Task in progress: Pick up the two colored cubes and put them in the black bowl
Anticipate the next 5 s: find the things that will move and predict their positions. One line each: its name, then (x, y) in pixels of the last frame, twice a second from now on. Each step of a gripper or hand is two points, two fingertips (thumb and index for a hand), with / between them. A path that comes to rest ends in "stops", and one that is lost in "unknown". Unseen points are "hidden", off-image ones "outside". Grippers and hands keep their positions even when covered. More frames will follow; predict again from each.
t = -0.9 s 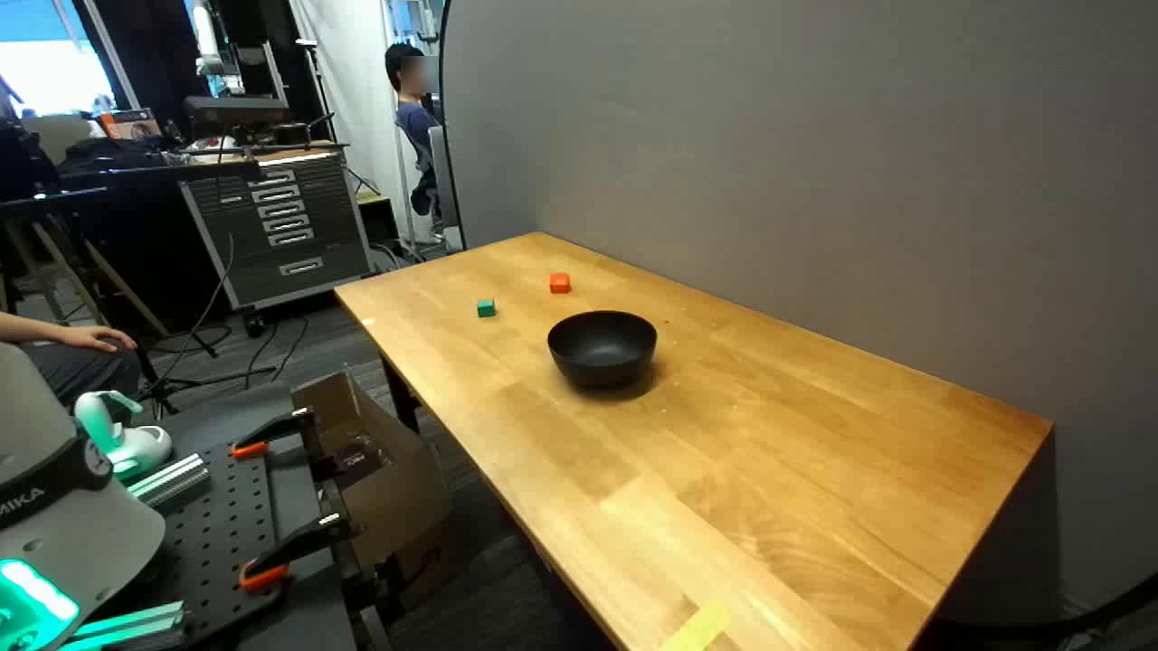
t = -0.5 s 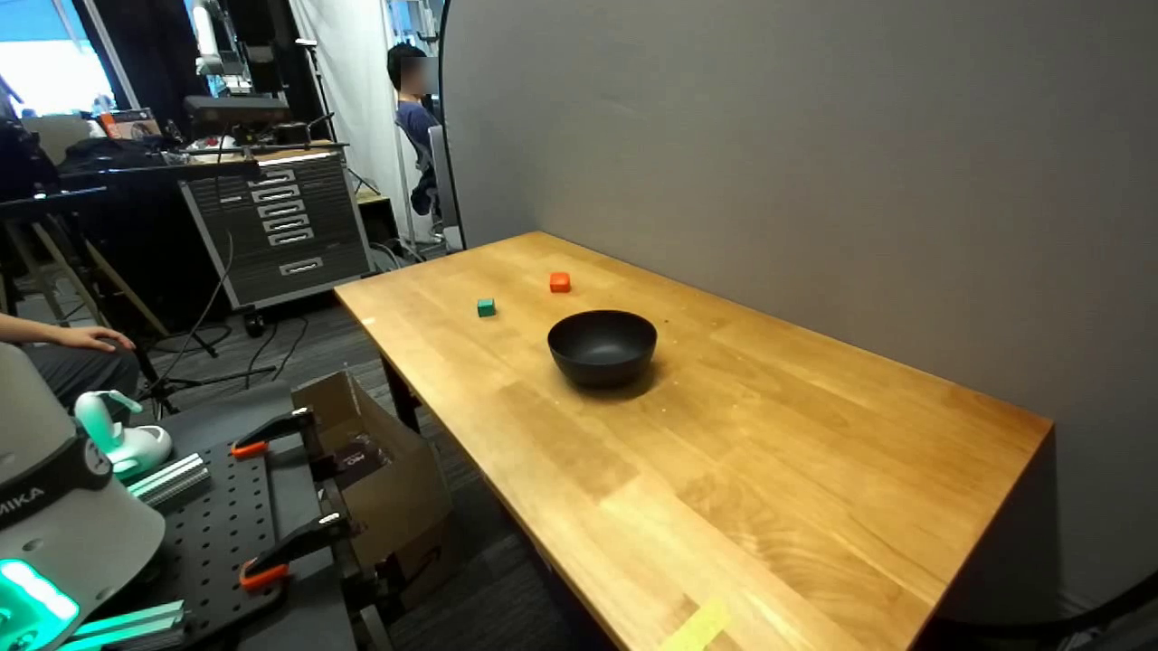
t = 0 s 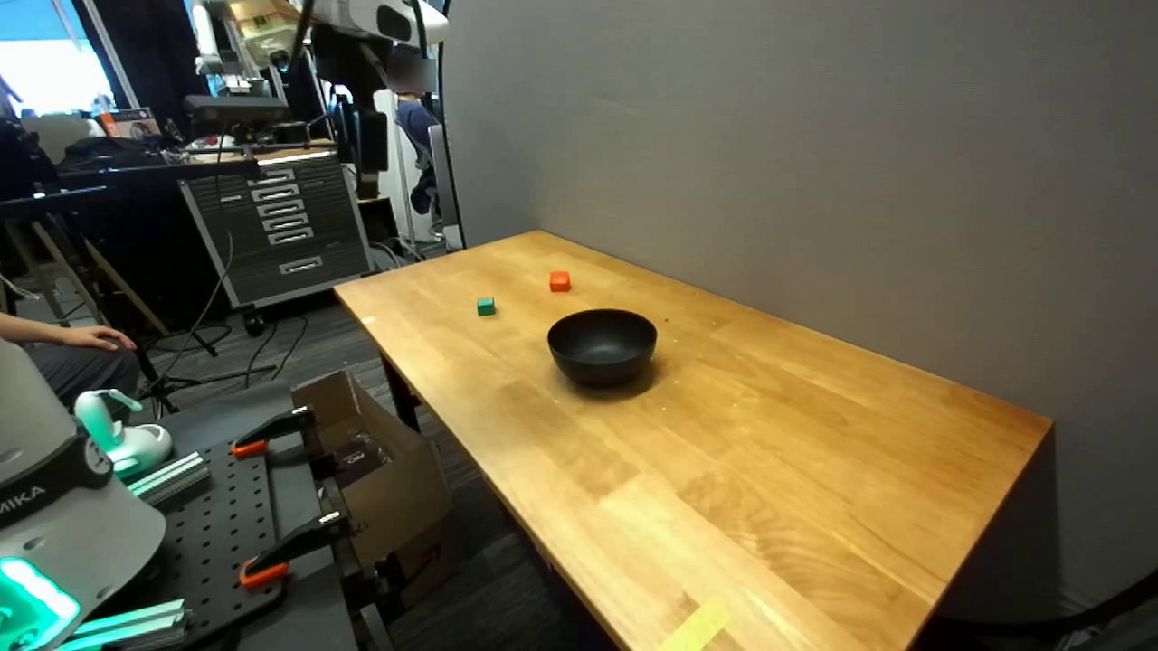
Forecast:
green cube: (485, 307) (485, 307) (485, 307) (485, 307) (485, 307) (486, 307) (496, 306) (541, 322) (587, 338) (618, 350) (621, 351)
human hand on the right: outside outside (14, 175)/(38, 190) (26, 184)/(50, 197) (42, 193)/(67, 206) (40, 192)/(63, 204) outside outside outside outside (70, 173)/(94, 184)
gripper: (368, 198)/(348, 165) (416, 266)/(392, 239) (457, 297)/(429, 278) (482, 303)/(451, 288) (497, 309)/(467, 294) (503, 318)/(476, 305) (506, 311)/(490, 304) (566, 283)/(550, 278) (599, 286)/(580, 279) (562, 285)/(540, 272) (531, 288)/(510, 269)

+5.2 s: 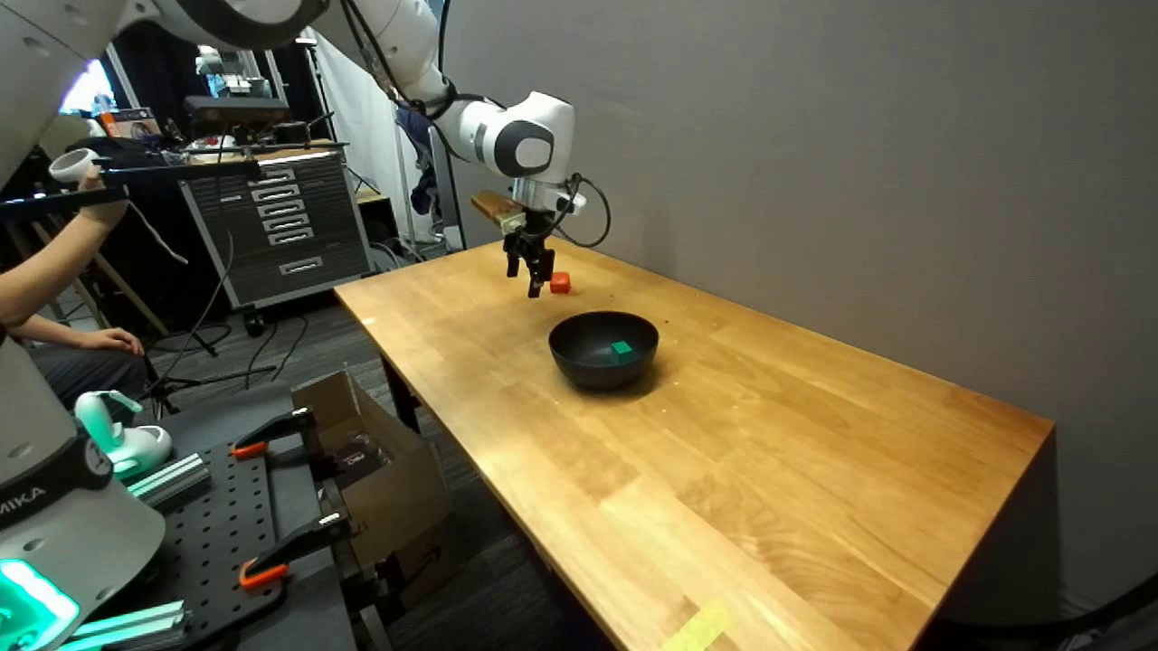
red cube: (559, 282) (559, 282) (559, 282) (559, 282) (566, 283) (579, 277) (612, 251) (636, 242) (628, 262) (603, 300) (588, 352)
human hand on the right: (89, 168)/(112, 179) (116, 155)/(136, 165) (127, 165)/(145, 170) outside outside outside outside outside outside outside outside
gripper: (533, 296)/(513, 277) (544, 299)/(521, 281) (556, 290)/(530, 277) (569, 293)/(545, 279) (577, 293)/(564, 284) (593, 282)/(584, 277) (628, 252)/(620, 250) (655, 244)/(650, 242) (646, 270)/(643, 267) (616, 305)/(617, 301) (583, 340)/(586, 329)

